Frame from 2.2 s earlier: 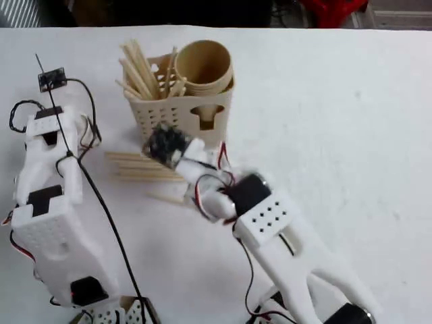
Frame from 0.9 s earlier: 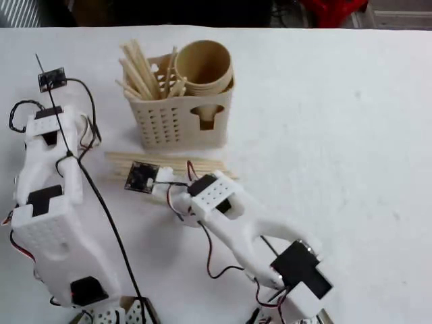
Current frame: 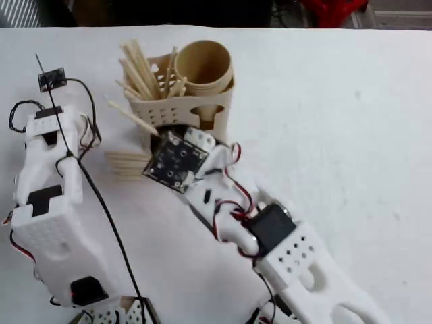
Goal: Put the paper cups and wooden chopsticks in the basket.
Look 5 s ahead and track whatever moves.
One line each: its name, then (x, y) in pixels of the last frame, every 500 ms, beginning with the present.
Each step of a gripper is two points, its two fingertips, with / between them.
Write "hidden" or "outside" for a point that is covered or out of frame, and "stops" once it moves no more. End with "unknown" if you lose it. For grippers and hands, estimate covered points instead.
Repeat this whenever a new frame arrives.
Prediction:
wooden chopstick: (175, 145) (144, 79) (148, 78) (150, 88) stops
right gripper: (176, 142)/(172, 146) (150, 77)/(146, 81) (144, 62)/(140, 65) (155, 54)/(138, 37) (177, 98)/(161, 95) (215, 168)/(201, 171) (223, 181)/(211, 187) (223, 183)/(212, 190) (219, 177)/(209, 185) (213, 168)/(204, 177) (209, 169)/(201, 180)

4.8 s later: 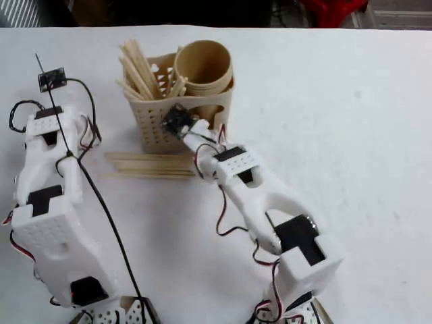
wooden chopstick: (155, 177) (155, 188) (155, 196) (156, 197) (156, 197) (156, 197) (156, 197) (156, 197) (156, 197) (155, 184) (153, 168)
wooden chopstick: (178, 174) (178, 186) (178, 195) (178, 195) (178, 196) (178, 196) (178, 196) (178, 196) (178, 192) (178, 189) (178, 186)
wooden chopstick: (173, 170) (173, 181) (173, 189) (173, 190) (173, 190) (173, 190) (173, 190) (173, 190) (173, 188) (173, 185) (173, 183)
wooden chopstick: (171, 167) (171, 178) (171, 186) (171, 187) (171, 187) (171, 187) (171, 187) (171, 187) (171, 184) (171, 182) (171, 181)
wooden chopstick: (167, 164) (167, 173) (167, 176) stops
wooden chopstick: (165, 159) (165, 167) stops
left gripper: (76, 125)/(82, 126) (76, 125)/(82, 126) (76, 129)/(85, 135) (78, 139)/(92, 156) (120, 177)/(126, 200) (145, 182)/(151, 205) (170, 188)/(175, 210) (175, 190)/(179, 211) (179, 191)/(182, 213) (174, 178)/(176, 194) (166, 161)/(169, 171)
right gripper: (210, 162)/(202, 173) (207, 180)/(199, 192) (223, 201)/(216, 213) (268, 219)/(259, 229) (297, 231)/(286, 238) (299, 231)/(288, 237) stops

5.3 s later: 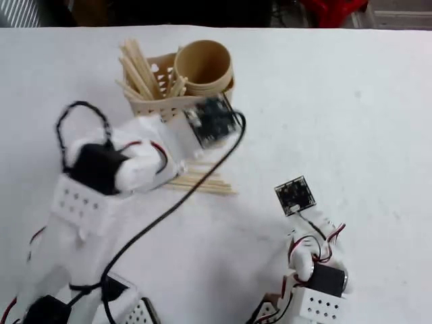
wooden chopstick: (152, 159) (169, 47) (152, 46) (152, 64) (153, 82) (153, 90) stops
left gripper: (162, 151)/(165, 157) (167, 40)/(172, 43) (144, 32)/(151, 32) (141, 67)/(151, 73) (137, 102)/(151, 113) (149, 140)/(162, 155) (172, 170)/(180, 188) (193, 168)/(199, 185) (205, 176)/(210, 192) (201, 181)/(205, 197) (201, 181)/(205, 197)

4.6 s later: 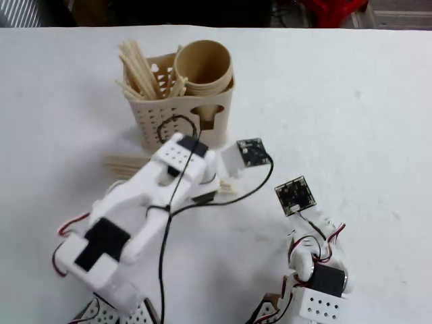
wooden chopstick: (178, 185) (178, 184) (178, 184) (177, 187) (176, 192) (176, 197) (178, 191) (172, 162) hidden (153, 47) (156, 61)
left gripper: (200, 182)/(204, 198) (201, 181)/(205, 197) (202, 179)/(206, 195) (202, 181)/(205, 197) (201, 185)/(204, 202) (202, 189)/(204, 202) (204, 184)/(206, 190) (201, 148)/(204, 154) (192, 74)/(197, 78) (146, 32)/(153, 32) (140, 33)/(153, 28)

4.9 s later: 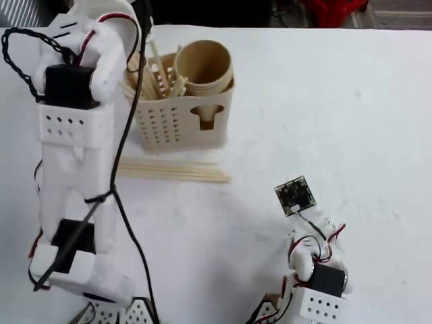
wooden chopstick: (157, 55) (155, 82) (155, 88) stops
wooden chopstick: (173, 176) (173, 176) (173, 176) (173, 176) (173, 176) (173, 177) (173, 180) (173, 181) (173, 182) (173, 184) (173, 187)
wooden chopstick: (171, 173) (171, 173) (171, 173) (171, 173) (171, 173) (171, 174) (171, 176) (171, 178) (171, 179) (171, 181) (171, 184)
wooden chopstick: (166, 170) (166, 170) (166, 170) (166, 170) (166, 170) (166, 171) (165, 172) (165, 174) (165, 175) (165, 178) (164, 181)
wooden chopstick: (164, 167) (164, 167) (164, 167) (164, 167) (164, 167) (164, 167) (163, 167) (163, 167) (162, 167) (162, 169) (160, 177)
wooden chopstick: (162, 160) (162, 160) (162, 160) (162, 160) (162, 160) (162, 160) (162, 161) (162, 162) (162, 162) (161, 164) (159, 173)
left gripper: (140, 33)/(153, 28) (138, 35)/(153, 28) (173, 97)/(187, 104) (197, 153)/(206, 168) (205, 166)/(211, 181) (203, 163)/(210, 177) (196, 161)/(206, 173) (195, 162)/(204, 174) (193, 163)/(202, 175) (192, 165)/(202, 177) (194, 172)/(204, 184)

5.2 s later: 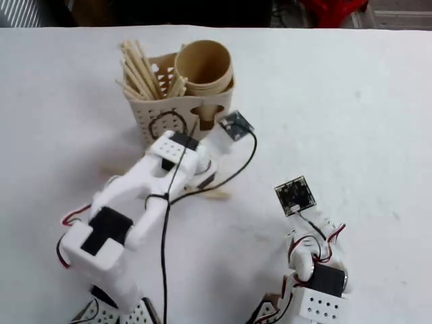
wooden chopstick: (173, 188) (172, 198) (172, 198) (172, 197) (173, 197) (173, 196) (173, 196) (173, 196) (172, 199) (166, 191) (159, 173)
wooden chopstick: (171, 185) (170, 194) (170, 194) (171, 193) (171, 192) (171, 191) (171, 191) (171, 191) (171, 192) (171, 194) (171, 196)
left gripper: (195, 174)/(205, 186) (189, 182)/(198, 196) (178, 209)/(181, 227) (183, 202)/(186, 219) (188, 195)/(192, 211) (193, 190)/(196, 205) (194, 190)/(197, 205) (195, 192)/(197, 207) (195, 195)/(196, 207) (184, 185)/(186, 190) (169, 167)/(171, 172)

